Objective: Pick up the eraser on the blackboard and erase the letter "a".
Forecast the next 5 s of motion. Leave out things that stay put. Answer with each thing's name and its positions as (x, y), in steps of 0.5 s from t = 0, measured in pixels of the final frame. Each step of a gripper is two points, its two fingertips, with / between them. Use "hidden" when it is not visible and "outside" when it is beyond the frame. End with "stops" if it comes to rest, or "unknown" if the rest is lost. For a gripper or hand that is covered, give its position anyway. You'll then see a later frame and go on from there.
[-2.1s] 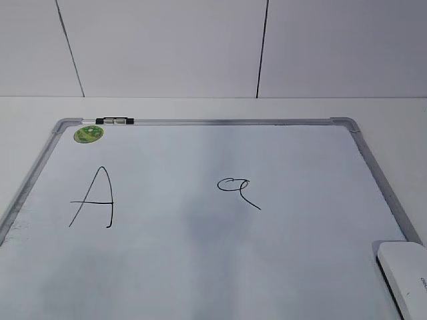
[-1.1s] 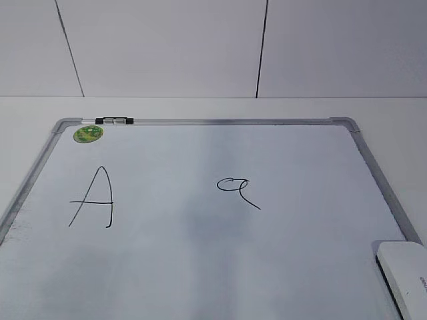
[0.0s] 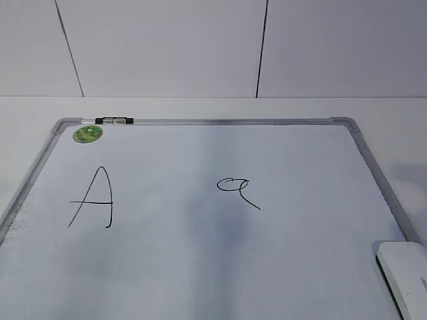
left gripper: outside outside outside (4, 192)/(0, 191) (10, 183)/(0, 182) (21, 193)/(0, 191) (22, 192)/(0, 191) (22, 196)/(5, 195) (20, 199)/(12, 197) stops

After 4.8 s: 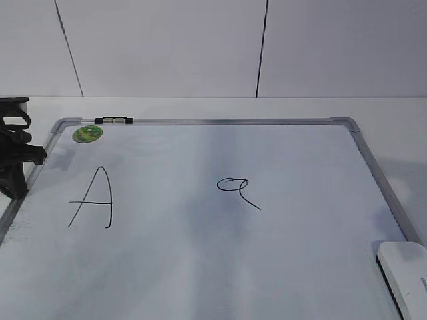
white rectangular eraser: (413, 287) (413, 287) (413, 287) (413, 287) (413, 287) (413, 287) (413, 287) (413, 287) (415, 273) (380, 206) (312, 184)
right gripper: outside outside (418, 294)/(426, 293) (410, 295)/(426, 294) (400, 300)/(426, 299) (393, 303)/(426, 301) (390, 298)/(426, 296) (391, 295)/(426, 293) (391, 275)/(426, 273) (349, 201)/(406, 200) (288, 178)/(333, 176)

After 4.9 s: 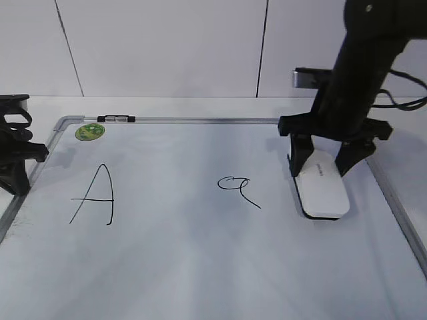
white rectangular eraser: (319, 184) (277, 187) (265, 183) (254, 180) (236, 188) (216, 198) (230, 186) (255, 169) (339, 180) (374, 175) (378, 175)
right gripper: (294, 177)/(341, 176) (254, 185)/(296, 178) (242, 182)/(283, 173) (230, 179)/(269, 168) (211, 187)/(251, 173) (191, 198)/(231, 182) (205, 185)/(247, 171) (231, 166)/(274, 157) (313, 175)/(360, 173) (349, 171)/(397, 169) (353, 172)/(400, 170)

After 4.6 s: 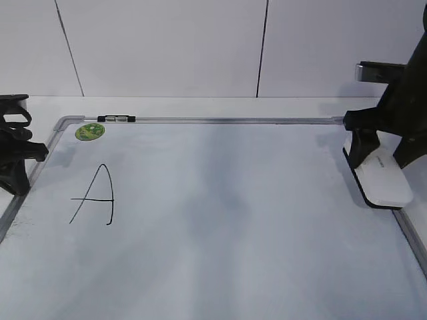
white rectangular eraser: (378, 173) (377, 176) (377, 179) (376, 183) (374, 184) stops
right gripper: (353, 169)/(401, 167) (353, 172)/(400, 171) (352, 176)/(398, 174) (352, 180)/(397, 177) (348, 154)/(392, 153) (347, 126)/(390, 128) outside outside outside outside outside

